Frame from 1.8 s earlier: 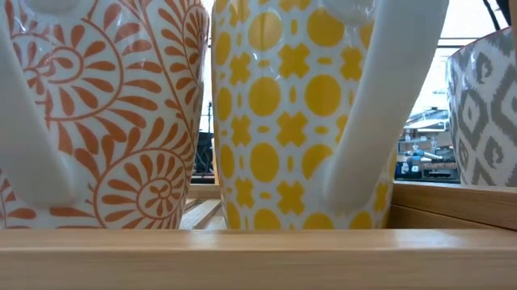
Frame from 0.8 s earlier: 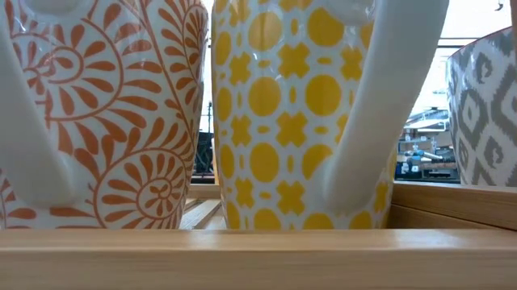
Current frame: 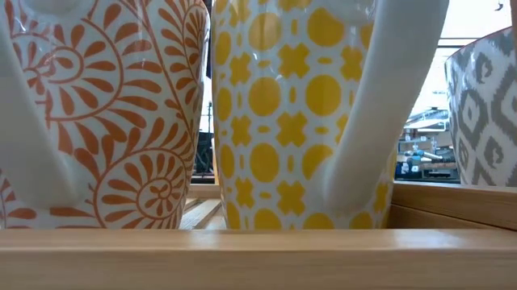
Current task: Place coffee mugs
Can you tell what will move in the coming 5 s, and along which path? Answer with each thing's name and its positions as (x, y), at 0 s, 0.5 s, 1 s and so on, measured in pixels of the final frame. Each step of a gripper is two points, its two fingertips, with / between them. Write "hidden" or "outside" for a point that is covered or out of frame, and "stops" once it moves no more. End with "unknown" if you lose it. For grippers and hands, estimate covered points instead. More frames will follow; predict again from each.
plain yellow mug: (238, 164) (238, 164) (238, 164) (238, 164) (238, 164) (238, 164) hidden hidden (223, 112) (205, 58) (172, 47)
robot gripper: (226, 101)/(267, 101) (220, 114)/(259, 114) (213, 130)/(251, 130) (209, 144)/(244, 144) (207, 150)/(240, 150) (208, 153)/(236, 153) (215, 155)/(226, 155) (216, 145)/(223, 145) (193, 94)/(201, 94) (163, 29)/(173, 29) (127, 13)/(137, 13)

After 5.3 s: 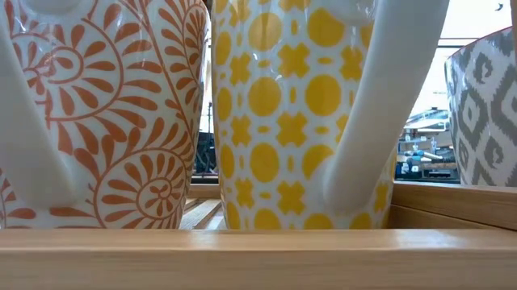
plain yellow mug: (165, 61) (162, 143) (171, 145) stops
robot gripper: (119, 26)/(129, 26) (115, 107)/(126, 107) (124, 110)/(135, 110) (116, 109)/(151, 109) (107, 96)/(163, 96) (121, 72)/(182, 72) (141, 47)/(202, 47) (153, 32)/(214, 32) outside outside outside

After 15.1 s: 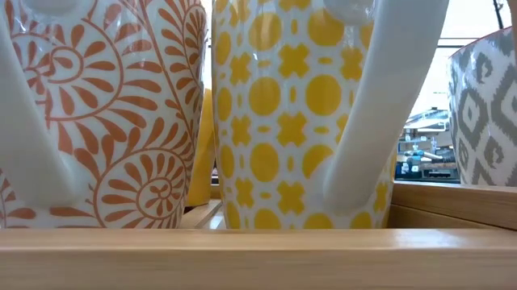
robot gripper: outside outside (238, 125)/(275, 125) (234, 141)/(271, 141) (234, 149)/(271, 149) (241, 151)/(263, 151) (247, 151)/(255, 151) (247, 145)/(255, 145) (244, 109)/(253, 109) outside outside

